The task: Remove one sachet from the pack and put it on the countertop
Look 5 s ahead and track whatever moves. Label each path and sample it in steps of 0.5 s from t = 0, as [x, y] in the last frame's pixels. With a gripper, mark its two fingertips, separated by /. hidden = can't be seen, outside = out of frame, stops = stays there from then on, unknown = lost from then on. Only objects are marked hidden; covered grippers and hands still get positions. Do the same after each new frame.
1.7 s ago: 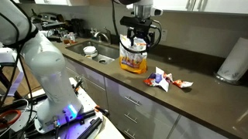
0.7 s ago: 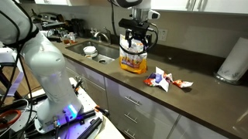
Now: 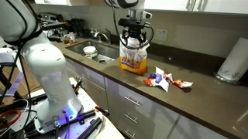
gripper: [140, 48]/[127, 46] [142, 43]/[129, 42] [141, 44]/[129, 42] [141, 41]/[129, 39] [140, 44]/[128, 41] [140, 45]/[129, 43] [142, 42]/[130, 41] [142, 40]/[131, 39] [141, 45]/[130, 43] [138, 54]/[128, 51] [136, 59]/[126, 56]

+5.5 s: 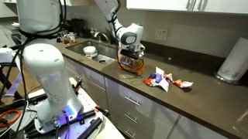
purple and white sachet: hidden hidden hidden hidden hidden hidden [131, 41] [132, 39] [137, 34] [146, 39] [158, 53]
gripper: [133, 68]/[124, 65] [132, 70]/[124, 67] [130, 69]/[126, 67] [129, 66]/[129, 66] [129, 57]/[129, 57] [130, 50]/[130, 50] [132, 46]/[132, 46] [133, 45]/[133, 45] [137, 39]/[137, 39] [150, 40]/[150, 40] [162, 58]/[162, 58]

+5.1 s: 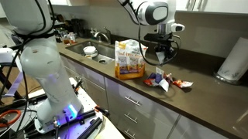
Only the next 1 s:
purple and white sachet: [161, 56] [164, 65] [164, 98]
gripper: [163, 62]/[163, 62] [167, 69]/[163, 67] [164, 61]/[154, 58]

